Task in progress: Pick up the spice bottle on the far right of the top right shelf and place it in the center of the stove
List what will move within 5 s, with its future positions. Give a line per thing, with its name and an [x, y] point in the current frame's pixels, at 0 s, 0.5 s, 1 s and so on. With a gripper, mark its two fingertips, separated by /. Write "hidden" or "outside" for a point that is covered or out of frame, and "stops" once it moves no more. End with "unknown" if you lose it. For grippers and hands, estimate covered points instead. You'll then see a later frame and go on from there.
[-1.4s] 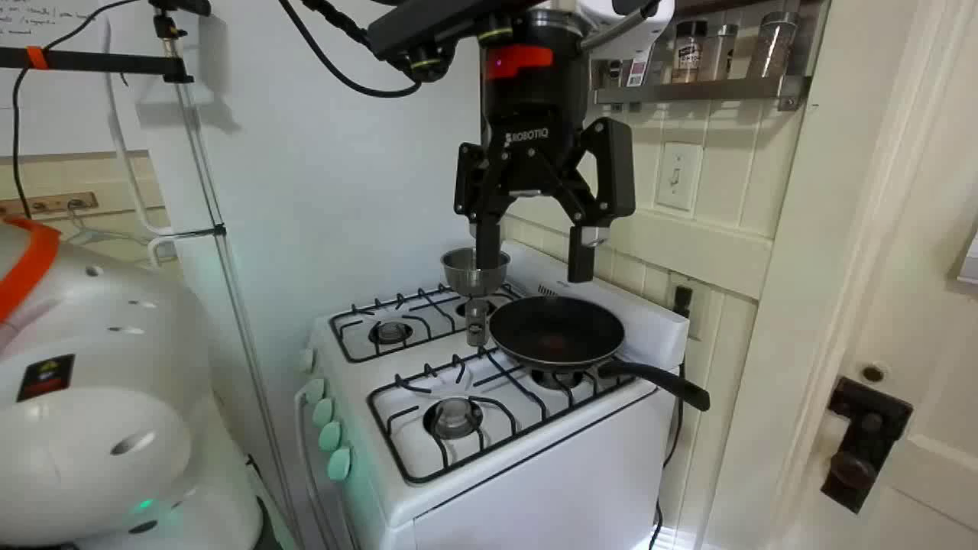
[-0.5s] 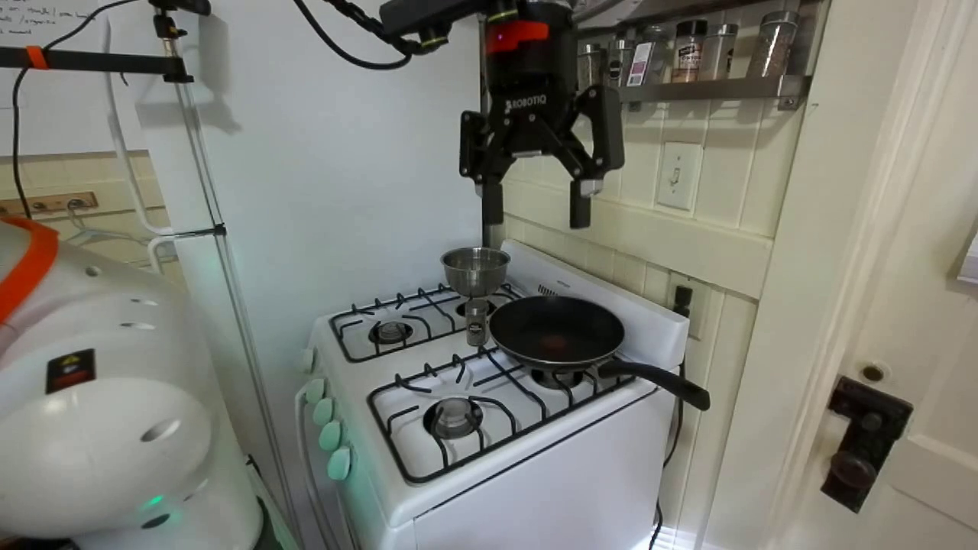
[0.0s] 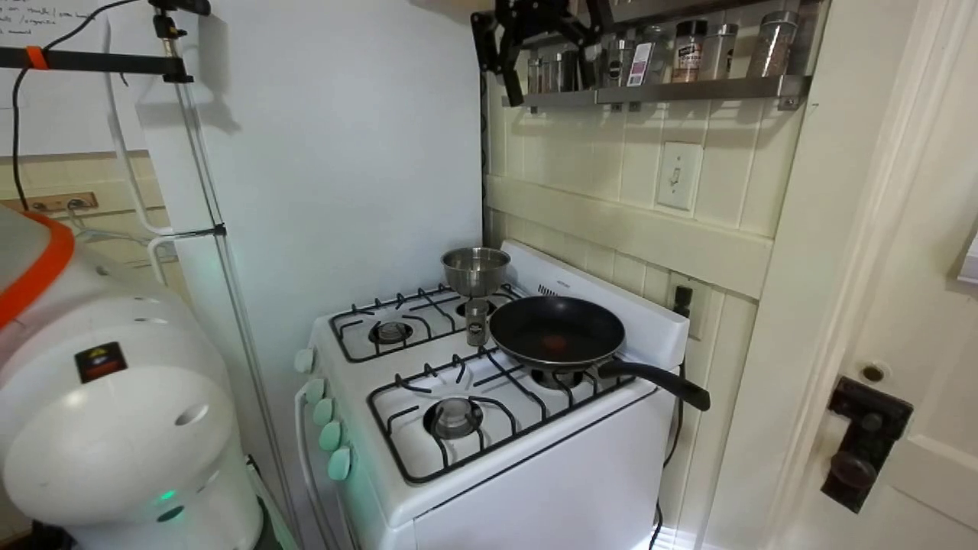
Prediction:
gripper: [589, 90]/[522, 108] outside/[547, 10] outside outside outside outside outside outside outside outside outside

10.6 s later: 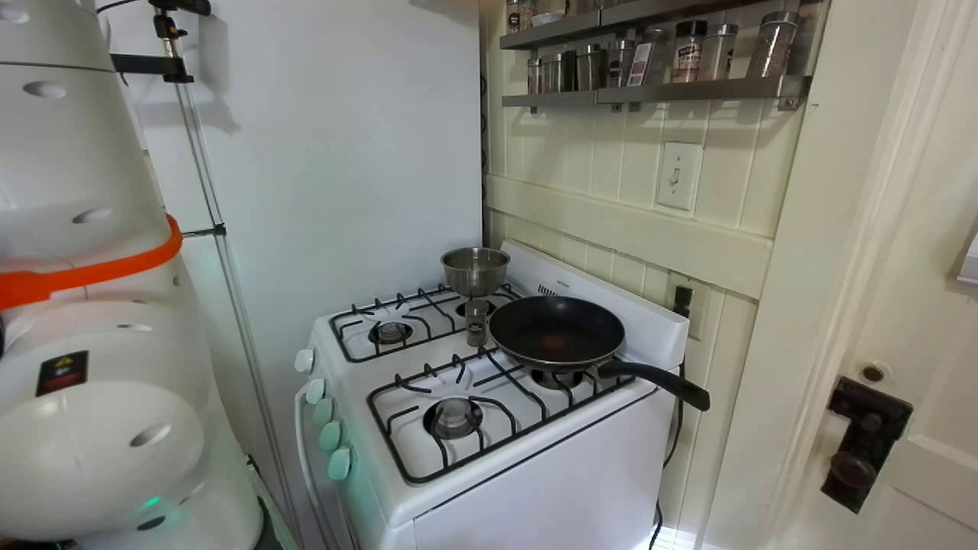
spice bottle with yellow-brown powder: hidden hidden hidden hidden hidden [523, 60] [513, 99] [511, 104] [514, 148] [499, 210] [486, 242]
gripper: outside outside outside outside outside [561, 26]/[526, 26] [534, 114]/[501, 113] [533, 109]/[500, 109] [534, 144]/[503, 142] [518, 211]/[490, 208] [490, 220]/[464, 214]

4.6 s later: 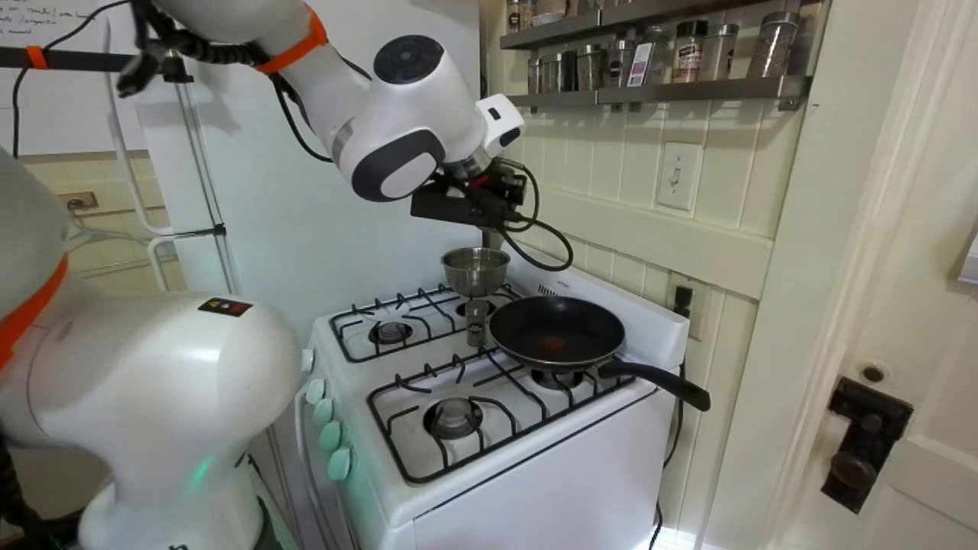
spice bottle with yellow-brown powder: [495, 223] [484, 247] [472, 270] hidden hidden hidden hidden hidden hidden hidden hidden
gripper: [511, 207]/[484, 204] [489, 231]/[463, 223] [485, 261]/[460, 252] [465, 267]/[440, 259] [459, 268]/[433, 265] [459, 276]/[434, 273] [452, 275]/[428, 272] [456, 288]/[431, 285] [455, 290]/[431, 286] [452, 307]/[428, 304] [448, 320]/[423, 320]

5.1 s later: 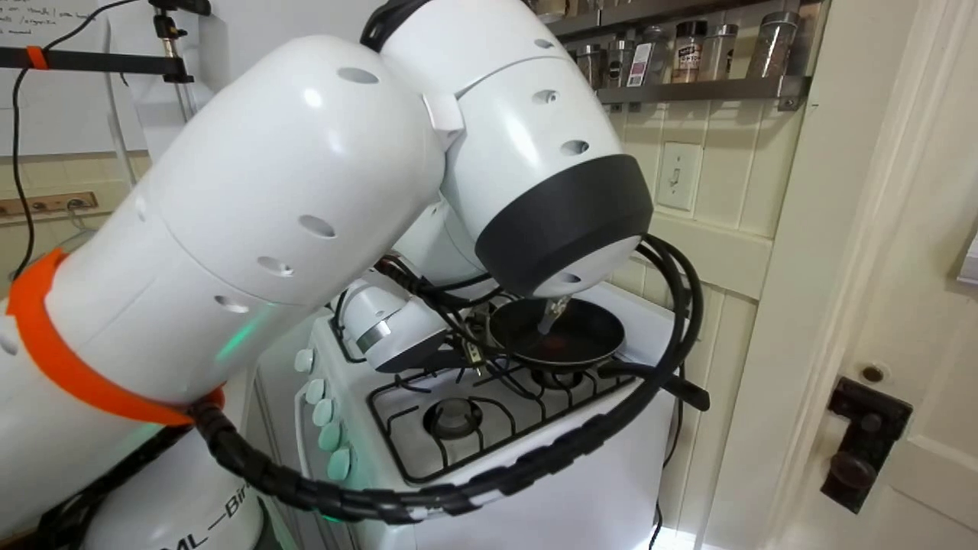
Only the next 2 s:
gripper: [448, 320]/[423, 320] [451, 321]/[414, 321] [447, 318]/[406, 319] [444, 287]/[404, 288] [453, 258]/[413, 260]

